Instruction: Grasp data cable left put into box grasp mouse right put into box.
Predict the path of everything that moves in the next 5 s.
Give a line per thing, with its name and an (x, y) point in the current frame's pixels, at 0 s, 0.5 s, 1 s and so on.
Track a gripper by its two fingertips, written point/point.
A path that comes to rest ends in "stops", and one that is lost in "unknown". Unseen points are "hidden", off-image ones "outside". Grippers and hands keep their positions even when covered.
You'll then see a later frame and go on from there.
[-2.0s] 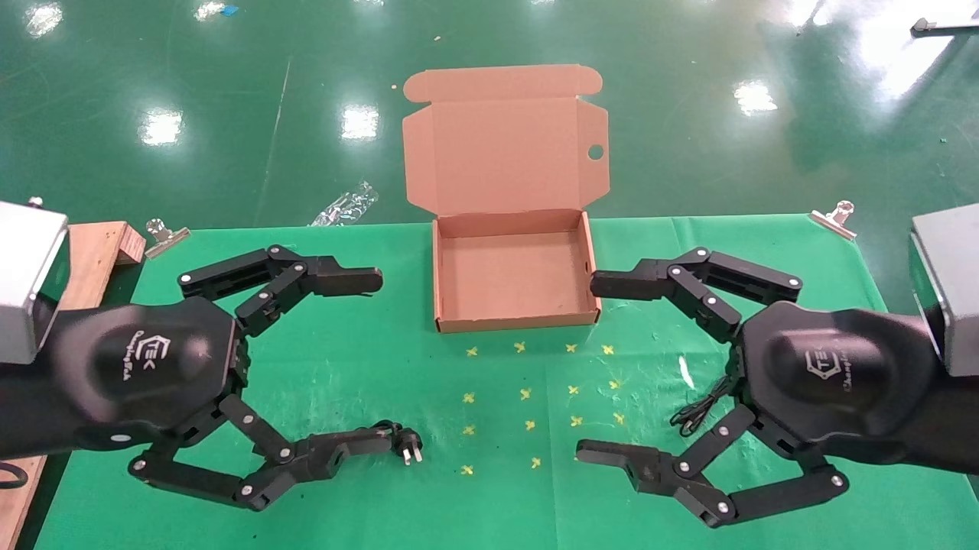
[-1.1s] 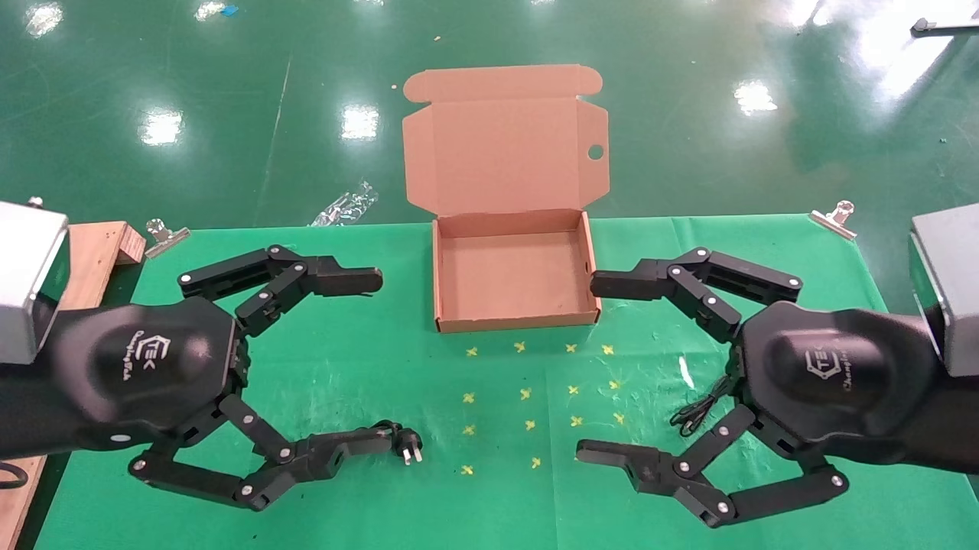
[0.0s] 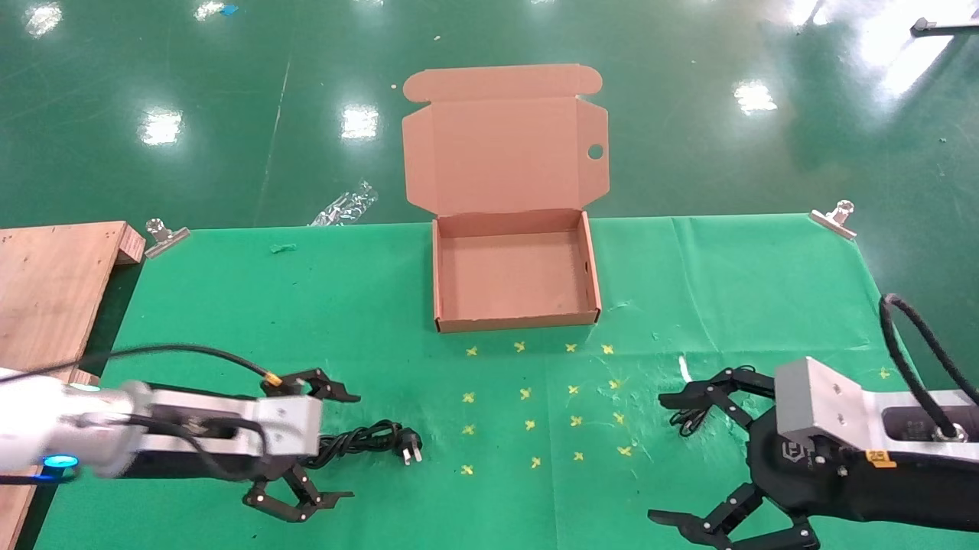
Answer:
black bundled power cable: (349, 445) (349, 445) (349, 445) (349, 445) (349, 445) (349, 445) (349, 445) (349, 448) (347, 452) (356, 424) (412, 303)
black wired mouse: (808, 400) (808, 400) (808, 400) (808, 400) (808, 400) (808, 400) (808, 400) (808, 400) (808, 402) (798, 387) (760, 303)
robot's left gripper: (337, 487)/(346, 414) (344, 487)/(351, 422) (346, 488)/(353, 424) (346, 488)/(353, 424) (346, 488)/(353, 424) (346, 488)/(353, 424) (348, 485)/(354, 427) (353, 474)/(356, 438) (355, 463)/(357, 449) (354, 434)/(355, 422) (454, 310)/(453, 298)
robot's right gripper: (667, 492)/(674, 403) (683, 507)/(688, 418) (767, 516)/(762, 439) (748, 436)/(740, 374) (727, 406)/(720, 348) (726, 404)/(720, 346) (725, 402)/(719, 348) (721, 393)/(717, 358) (718, 382)/(717, 369) (724, 356)/(724, 352) (773, 228)/(773, 225)

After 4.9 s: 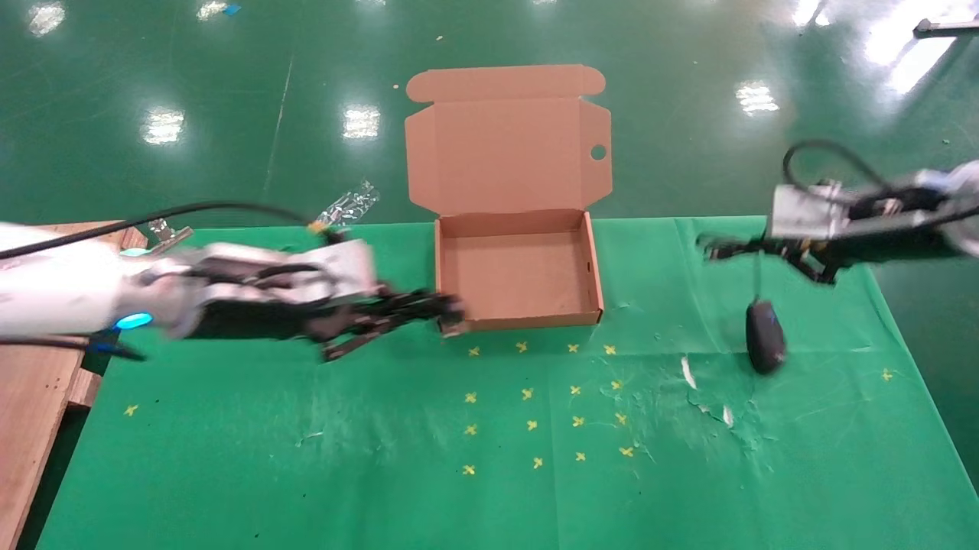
black bundled power cable: (389, 310) (505, 276) (525, 269) stops
black wired mouse: (762, 325) (752, 212) (713, 194) (587, 189) (525, 228) (493, 267) stops
robot's left gripper: (420, 331)/(420, 319) (528, 278)/(528, 267) (520, 278)/(520, 265) (420, 216)/(413, 188) (390, 211)/(376, 164) (388, 214)/(371, 159) (389, 215)/(372, 159) (386, 237)/(367, 183) (394, 313)/(371, 261) (416, 366)/(394, 308) (422, 395)/(405, 317)
robot's right gripper: (763, 252)/(763, 249) (805, 162)/(806, 158) (769, 114)/(770, 110) (615, 113)/(615, 109) (531, 207)/(531, 204) (544, 244)/(543, 239) (537, 260)/(537, 241) (530, 296)/(537, 248) (541, 326)/(557, 253) (573, 368)/(590, 270) (611, 420)/(619, 295)

